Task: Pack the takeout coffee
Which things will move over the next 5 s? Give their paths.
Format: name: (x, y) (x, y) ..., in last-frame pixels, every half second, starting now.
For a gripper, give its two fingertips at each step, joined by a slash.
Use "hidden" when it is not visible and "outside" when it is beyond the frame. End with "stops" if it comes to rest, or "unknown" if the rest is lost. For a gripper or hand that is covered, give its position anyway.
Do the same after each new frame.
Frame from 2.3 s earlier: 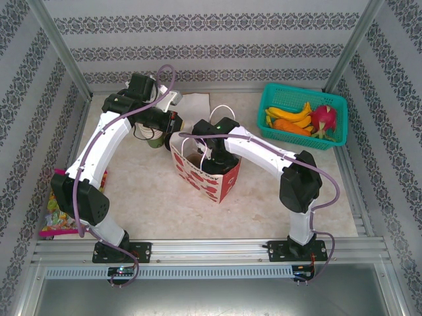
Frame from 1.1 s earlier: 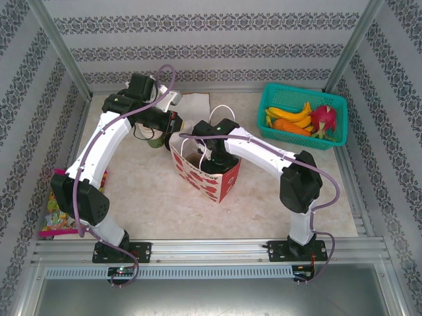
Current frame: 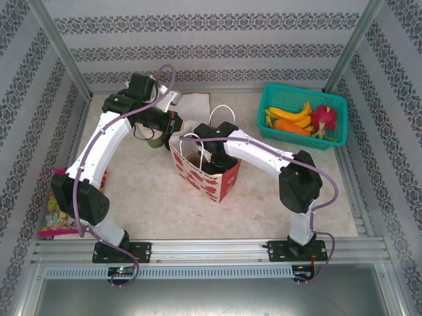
robot's right gripper: (210, 183)/(227, 174) (210, 184)/(227, 174) (211, 184)/(227, 175) (209, 187)/(225, 178) (208, 186)/(225, 178) (208, 186)/(225, 178) (206, 183)/(225, 174) (205, 180)/(226, 170) (198, 171)/(220, 160) (202, 160)/(226, 149) (222, 154)/(249, 146)

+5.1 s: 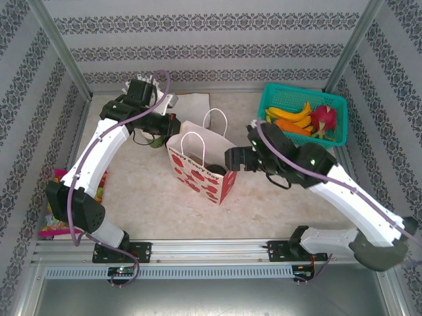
red and white paper bag: (202, 162) (202, 160) (202, 160) (204, 158) (202, 156) (190, 158) stops
coffee cup with black lid: (215, 176) (214, 174) (214, 174) (217, 168) (216, 164) (205, 165) hidden hidden hidden hidden hidden
robot's left gripper: (181, 130)/(181, 130) (180, 129)/(180, 129) (180, 129)/(180, 129) (176, 131)/(179, 131) (170, 134)/(174, 133) (157, 130)/(164, 129) (128, 111)/(144, 106) (135, 98)/(146, 93) (143, 98)/(150, 98) (144, 102)/(150, 103) (143, 103)/(150, 104)
robot's right gripper: (230, 156)/(257, 154) (226, 162)/(248, 167) (225, 159)/(233, 160) (234, 148)/(235, 148) (229, 143)/(230, 143) (219, 140)/(223, 140) (227, 124)/(254, 124) (239, 118)/(267, 120) (254, 121)/(282, 124) (251, 122)/(279, 125) (250, 122)/(278, 125)

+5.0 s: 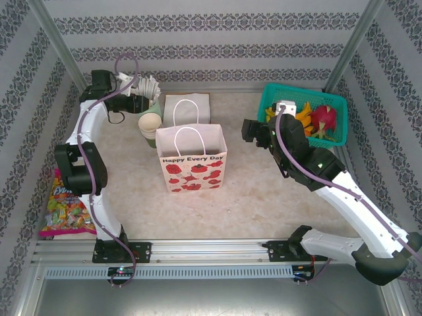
paper-wrapped straw: (143, 105) (143, 105) (143, 105) (143, 105) (137, 108) (126, 114) (133, 132) (150, 140) (167, 147) (192, 150) (197, 152)
robot's left gripper: (143, 103)/(150, 104) (138, 103)/(145, 104) (138, 104)/(143, 105) (139, 104)/(144, 105) (139, 99)/(139, 99) (116, 100)/(116, 100) (114, 134)/(115, 134) (131, 130)/(131, 130) (169, 132)/(169, 132) (171, 135)/(189, 146) (131, 143)/(153, 145)
robot's right gripper: (250, 122)/(278, 125) (248, 121)/(277, 124) (247, 120)/(276, 122) (247, 120)/(276, 122) (249, 119)/(277, 122) (243, 119)/(271, 121) (236, 120)/(263, 120) (233, 125)/(260, 125) (229, 132)/(254, 132) (220, 141)/(243, 141) (204, 144)/(226, 143)

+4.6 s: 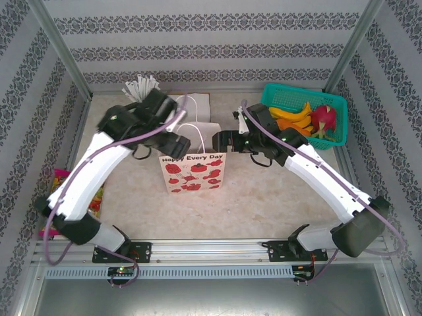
red and white paper bag: (192, 157) (190, 158) (188, 159) (165, 156) (159, 156) (160, 156) (163, 156) (168, 156) (174, 157) (183, 156) (187, 154)
paper-wrapped straw: (197, 151) (197, 152) (197, 153) (173, 149) (166, 148) (168, 148) (172, 148) (177, 149) (183, 149) (191, 149) (194, 148)
cardboard napkin tray: (187, 115) (187, 115) (187, 115) (187, 115) (187, 115) (192, 116) (206, 128) (226, 146) (242, 161) stops
white napkin: (187, 111) (187, 111) (187, 111) (187, 111) (187, 111) (192, 113) (206, 125) (225, 144) (241, 159) stops
robot's left gripper: (162, 135)/(183, 147) (139, 144)/(160, 145) (154, 141)/(155, 141) (131, 143)/(131, 143) (121, 145)/(121, 145) (125, 144)/(125, 144) (126, 144)/(126, 144) (126, 144)/(126, 144) (143, 144)/(143, 144) (154, 140)/(154, 140) (159, 137)/(160, 137)
robot's right gripper: (216, 143)/(238, 142) (207, 140)/(229, 139) (232, 121)/(256, 125) (221, 117)/(241, 122) (209, 122)/(220, 123) (216, 123)/(216, 124) (243, 135)/(243, 135) (267, 156)/(267, 156) (270, 176)/(277, 177) (245, 158)/(267, 158) (244, 163)/(256, 162)

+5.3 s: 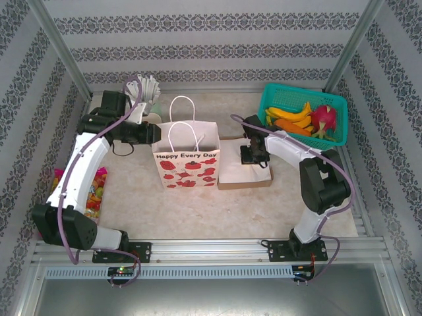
white napkin: (243, 160) (247, 153) (253, 144) (253, 122) (222, 111) (203, 101) (194, 98) (184, 99) (181, 101) (177, 101) (171, 98)
robot's left gripper: (154, 136)/(161, 136) (144, 131)/(157, 132) (140, 129)/(160, 133) (151, 120)/(168, 133) (184, 102)/(198, 117) (194, 92)/(210, 101) (165, 110)/(184, 117) (177, 101)/(197, 100) (172, 97)/(186, 98) (179, 96)/(179, 96) (176, 87)/(177, 88)
robot's right gripper: (249, 161)/(250, 161) (254, 152)/(255, 152) (258, 146)/(259, 146) (259, 128)/(260, 128) (242, 108)/(242, 108) (216, 112)/(217, 111) (217, 101)/(218, 101) (190, 115)/(191, 115) (185, 123)/(185, 123) (184, 133)/(192, 118) (211, 124)/(230, 107)

